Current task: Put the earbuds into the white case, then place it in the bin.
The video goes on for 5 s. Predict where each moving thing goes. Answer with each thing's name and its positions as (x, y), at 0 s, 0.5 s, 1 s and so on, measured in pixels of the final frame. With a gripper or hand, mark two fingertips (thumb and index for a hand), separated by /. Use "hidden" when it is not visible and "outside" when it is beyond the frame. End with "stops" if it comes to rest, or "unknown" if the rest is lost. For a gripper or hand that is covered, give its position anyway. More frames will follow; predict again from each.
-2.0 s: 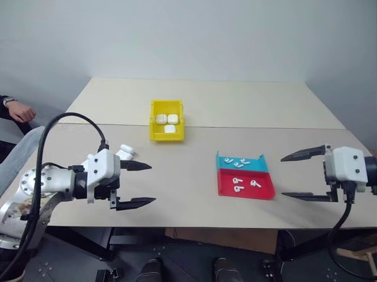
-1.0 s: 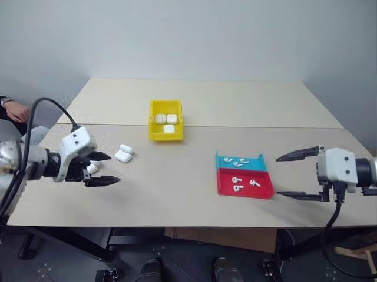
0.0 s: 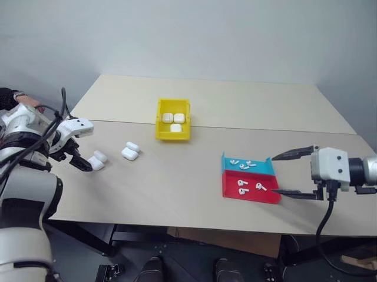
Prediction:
white earbud case: (97, 161) (97, 160) (98, 160) (99, 160) (103, 156) (113, 145) (124, 135) (177, 160) (189, 179) (193, 185) (193, 187)
left gripper: (80, 152)/(92, 170) (92, 151)/(105, 167) (93, 153)/(106, 170) (93, 155)/(106, 172) (98, 152)/(109, 168) (110, 141)/(119, 158) (121, 130)/(129, 147) (175, 153)/(184, 175) (187, 170)/(197, 193) (190, 176)/(201, 199) (190, 179)/(201, 201)
right gripper: (272, 159)/(271, 190) (270, 162)/(270, 192) (271, 163)/(269, 194) (272, 165)/(270, 194) (273, 165)/(271, 194) (273, 164)/(271, 193) (273, 163)/(272, 193) (268, 166)/(276, 196) (249, 176)/(256, 197) (240, 182)/(244, 197) (239, 184)/(241, 194)
human hand, with wristwatch on the right: (34, 113)/(41, 113) (31, 115)/(38, 113) (32, 116)/(39, 114) (32, 116)/(39, 114) (31, 116)/(38, 114) (28, 115)/(34, 114) (24, 115)/(31, 115) (28, 120)/(35, 118) stops

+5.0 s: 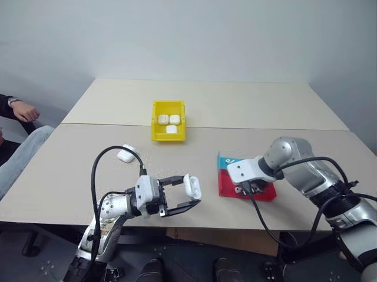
white earbud case: (193, 187) (192, 187) (192, 187) (195, 183) (205, 181) (214, 181) (215, 180) (214, 179) (213, 179) (211, 180) (211, 183)
white earbud: (239, 189) (239, 189) (239, 189) (233, 176) (230, 158) (230, 158) (224, 163) (220, 168) (217, 172) (214, 173) (213, 176)
left gripper: (190, 179)/(201, 201) (190, 179)/(200, 201) (190, 179)/(200, 201) (193, 176)/(204, 197) (202, 171)/(214, 198) (211, 169)/(223, 200) (212, 168)/(223, 200) (211, 167)/(223, 199) (211, 167)/(222, 198) (209, 168)/(219, 197) (209, 172)/(219, 199)
right gripper: (239, 184)/(241, 194) (238, 186)/(239, 193) (237, 186)/(239, 193) (232, 173)/(232, 179) (227, 153)/(227, 163) (226, 152)/(226, 165) (220, 155)/(220, 170) (216, 158)/(216, 175) (218, 156)/(217, 177) (242, 139)/(241, 155) (243, 148)/(242, 158)
human hand, with wristwatch on the right: (27, 122)/(34, 120) (27, 122)/(34, 120) (27, 122)/(34, 120) (26, 121)/(33, 119) (25, 121)/(33, 119) (25, 122)/(32, 120) (23, 120)/(30, 117) (20, 117)/(28, 115) (14, 112)/(21, 109) (22, 117)/(26, 114) (21, 117)/(26, 114)

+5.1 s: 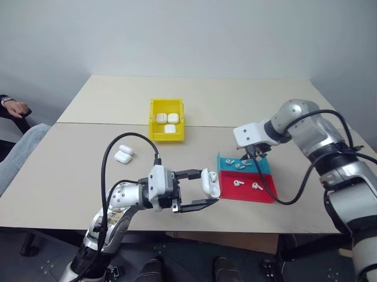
white earbud case: (211, 184) (208, 185) (207, 186) (207, 186) (207, 186) (207, 187) (206, 187) (206, 186) (207, 180) (208, 170) (208, 165)
white earbud: (213, 176) (210, 178) (210, 179) (210, 179) (210, 179) (209, 179) (209, 180) (209, 179) (209, 173) (211, 163) (211, 158)
white earbud: (246, 163) (245, 163) (244, 163) (244, 163) (245, 163) (245, 164) (245, 164) (244, 160) (242, 140) (246, 124) (241, 129)
left gripper: (209, 173)/(219, 200) (206, 174)/(216, 201) (205, 175)/(216, 202) (205, 175)/(216, 202) (205, 175)/(215, 202) (204, 176)/(215, 203) (204, 176)/(214, 203) (204, 175)/(215, 202) (204, 170)/(215, 196) (205, 161)/(216, 186) (205, 156)/(217, 182)
right gripper: (242, 151)/(240, 160) (242, 156)/(242, 165) (243, 159)/(244, 167) (243, 159)/(244, 167) (244, 159)/(246, 167) (244, 160)/(245, 167) (244, 161)/(245, 167) (243, 157)/(244, 163) (241, 136)/(240, 143) (245, 118)/(244, 125) (241, 123)/(238, 130)
human hand, with wristwatch on the right: (21, 117)/(25, 113) (20, 119)/(26, 115) (19, 121)/(24, 117) (18, 121)/(24, 117) (19, 121)/(25, 118) (19, 123)/(27, 121) (19, 123)/(27, 121) (21, 123)/(28, 121) (26, 121)/(33, 119) (29, 120)/(36, 118) (29, 120)/(36, 118)

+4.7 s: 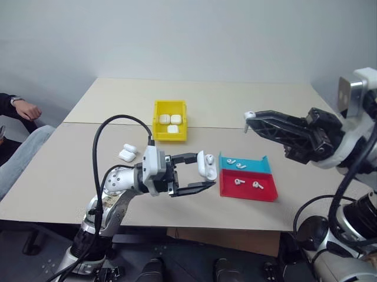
white earbud case: (207, 166) (209, 164) (210, 163) (211, 161) (211, 162) (220, 164) (226, 166) (226, 165) (212, 131) (186, 112) (174, 123)
white earbud: (249, 120) (236, 136) (223, 151) (216, 163) (216, 168) (224, 170) (229, 172) hidden hidden hidden hidden
closed white earbud case: (173, 129) (173, 129) (173, 129) (173, 129) (173, 129) (173, 129) (175, 128) (176, 128) hidden (181, 127) (184, 127)
left gripper: (204, 157)/(216, 183) (206, 156)/(217, 181) (207, 155)/(219, 180) (208, 154)/(220, 179) (208, 155)/(220, 180) (216, 155)/(226, 180) (221, 154)/(231, 180) (221, 154)/(230, 179) (205, 123)/(218, 140) (179, 106)/(193, 112) (168, 108)/(186, 108)
right gripper: (248, 114)/(246, 120) (236, 130)/(233, 137) (224, 146)/(220, 154) (216, 157)/(211, 168) (215, 159)/(209, 175) (211, 156)/(208, 164) (205, 156)/(204, 159) (208, 155)/(208, 158) (221, 144)/(221, 146) (230, 141)/(230, 143) (234, 148)/(233, 150)
human hand, with wristwatch on the right: (29, 120)/(37, 118) (28, 119)/(36, 118) (27, 119)/(35, 117) (27, 119)/(34, 117) (27, 119)/(35, 117) (26, 118)/(34, 116) (28, 116)/(36, 114) (32, 115)/(40, 113) (35, 114)/(43, 112) (38, 112)/(45, 110) (39, 111)/(46, 109)
human hand on the left: outside outside outside outside outside outside outside (2, 129)/(5, 135) (3, 128)/(9, 134) (5, 126)/(12, 132) (5, 126)/(12, 131)

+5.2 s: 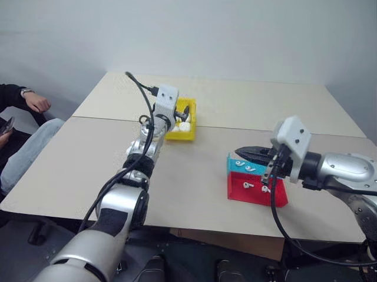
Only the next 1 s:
white earbud case: (173, 129) (168, 130) (160, 130)
closed white earbud case: (185, 127) (180, 127) (172, 128)
left gripper: (167, 106)/(188, 106) (168, 122)/(182, 143) (142, 169)/(146, 196)
right gripper: (235, 150)/(234, 152) (269, 170)/(268, 172) (292, 182)/(292, 184)
human hand, with wristwatch on the right: (39, 111)/(46, 109) (33, 115)/(41, 114) (12, 116)/(18, 113)

